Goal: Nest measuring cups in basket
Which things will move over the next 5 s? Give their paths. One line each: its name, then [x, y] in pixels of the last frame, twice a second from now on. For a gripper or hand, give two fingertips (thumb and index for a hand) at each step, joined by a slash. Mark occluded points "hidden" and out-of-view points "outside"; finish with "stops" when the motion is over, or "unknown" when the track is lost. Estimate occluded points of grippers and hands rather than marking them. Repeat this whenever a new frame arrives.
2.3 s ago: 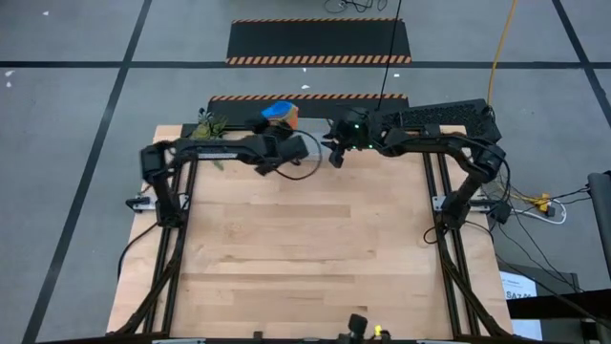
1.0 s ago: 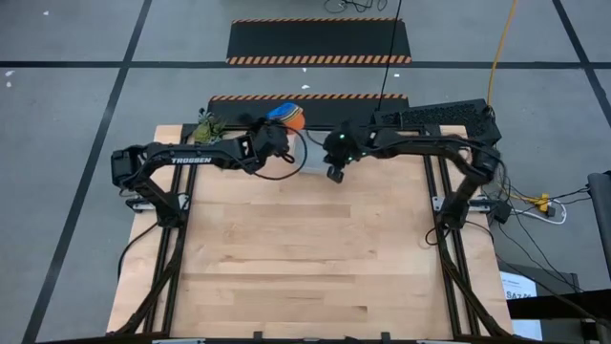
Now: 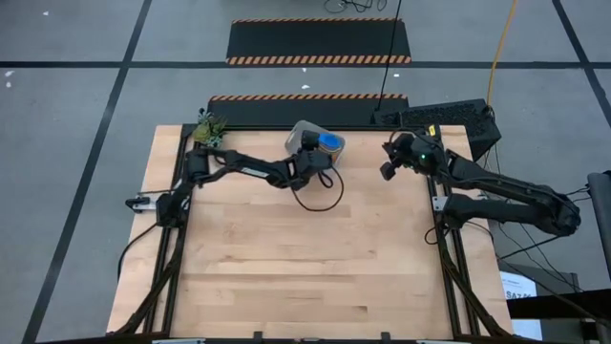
robot's left gripper: [313, 132]/[312, 135] [315, 131]/[314, 136] [313, 132]/[311, 138] [315, 127]/[311, 142] [312, 139]/[310, 155] [308, 133]/[309, 150] [307, 132]/[311, 147] [310, 124]/[314, 133] [311, 123]/[313, 126] [306, 134]/[307, 134] [308, 145]/[308, 146]

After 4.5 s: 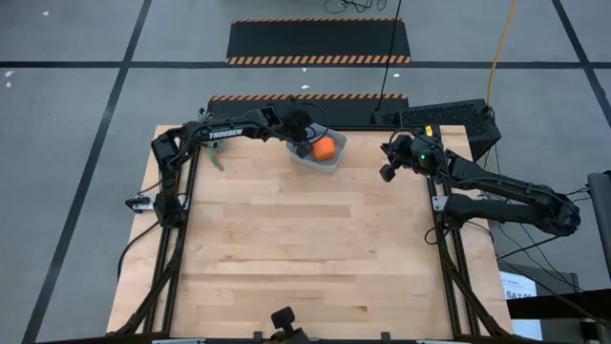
robot's left gripper: [306, 134]/[307, 134] [308, 145]/[308, 146] [303, 146]/[303, 147] [302, 142]/[308, 154] [299, 136]/[304, 151] [300, 140]/[304, 154] [301, 141]/[305, 154] [298, 145]/[302, 157] [298, 146]/[300, 152] [301, 125]/[302, 131] [296, 129]/[296, 133]

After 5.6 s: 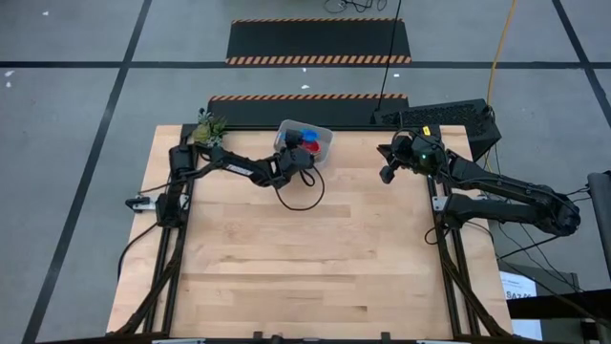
stack of colorful measuring cups: [306, 147] [308, 152] [311, 153] [313, 148] [313, 146] [313, 146] [313, 146] [313, 147] [315, 149] stops
gray plastic basket: [305, 143] [303, 147] [305, 146] [309, 143] [310, 144] [310, 145] [310, 145] [310, 145] [312, 147] stops
human hand: outside outside outside outside [266, 340]/[275, 325] [263, 338]/[271, 319] [259, 335]/[267, 312] [265, 335]/[273, 312] [267, 335]/[275, 311] stops
robot's left gripper: [297, 133]/[295, 141] [300, 135]/[297, 145] [296, 134]/[293, 145] [296, 131]/[294, 146] [307, 128]/[306, 144] [305, 114]/[307, 123] [296, 119]/[297, 129] [300, 126]/[301, 136] [304, 130]/[305, 140] [306, 125]/[306, 136] [303, 132]/[302, 141]

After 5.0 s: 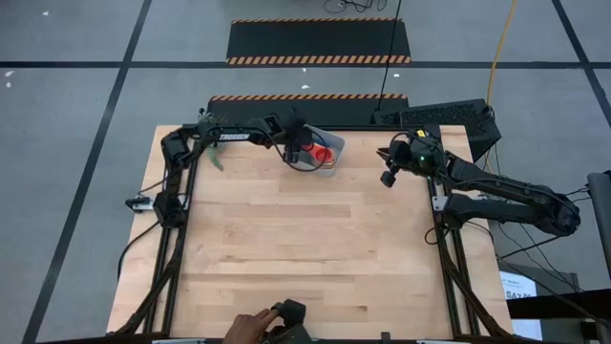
robot's left gripper: [303, 132]/[302, 141] [306, 138]/[304, 147] [305, 133]/[303, 143] [303, 135]/[302, 142] [304, 135]/[302, 144] [302, 139]/[301, 147] [302, 140]/[302, 149] [301, 141]/[301, 149] [300, 147]/[300, 147] [304, 138]/[304, 141] [303, 133]/[303, 141]

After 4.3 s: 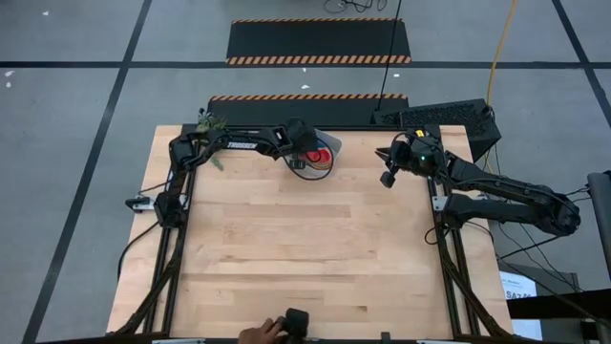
human hand: [280, 336]/[283, 320] [276, 335]/[281, 317] [272, 334]/[280, 313] [268, 333]/[279, 310] [265, 326]/[276, 305] [261, 322]/[272, 301] [263, 323]/[274, 303] [267, 325]/[277, 307] outside outside outside
robot's left gripper: [305, 140]/[305, 140] [303, 131]/[303, 140] [302, 136]/[301, 143] [301, 134]/[300, 142] [300, 133]/[299, 140] [294, 136]/[293, 143] [295, 137]/[294, 141] [298, 135]/[298, 135] [298, 126]/[298, 126] [300, 121]/[300, 121] [305, 143]/[305, 143]
robot's right gripper: [375, 151]/[377, 150] [376, 151]/[377, 150] [375, 151]/[377, 150] [375, 151]/[377, 150] [375, 152]/[377, 150] [375, 156]/[376, 155] [374, 157]/[375, 155] [375, 161]/[376, 159] stops

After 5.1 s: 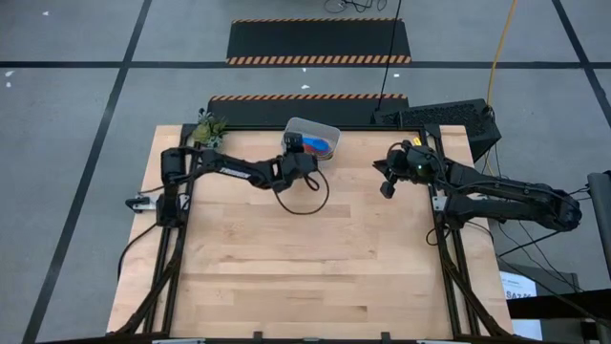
robot's left gripper: [302, 141]/[302, 141] [300, 139]/[300, 143] [290, 136]/[293, 146] [286, 155]/[288, 159] [283, 198]/[283, 199] [285, 213]/[285, 214] [283, 223]/[283, 224] [280, 210]/[280, 211] [260, 198]/[261, 199] [252, 198]/[252, 199] [250, 196]/[250, 197]
robot's right gripper: [373, 165]/[374, 163] [371, 166]/[372, 164] [371, 166]/[372, 164] [368, 170]/[368, 170] [363, 179]/[363, 179] [329, 177]/[329, 177] [322, 162]/[322, 162] [326, 165]/[326, 165] [347, 188]/[347, 188] [366, 199]/[366, 199] [368, 191]/[368, 191]

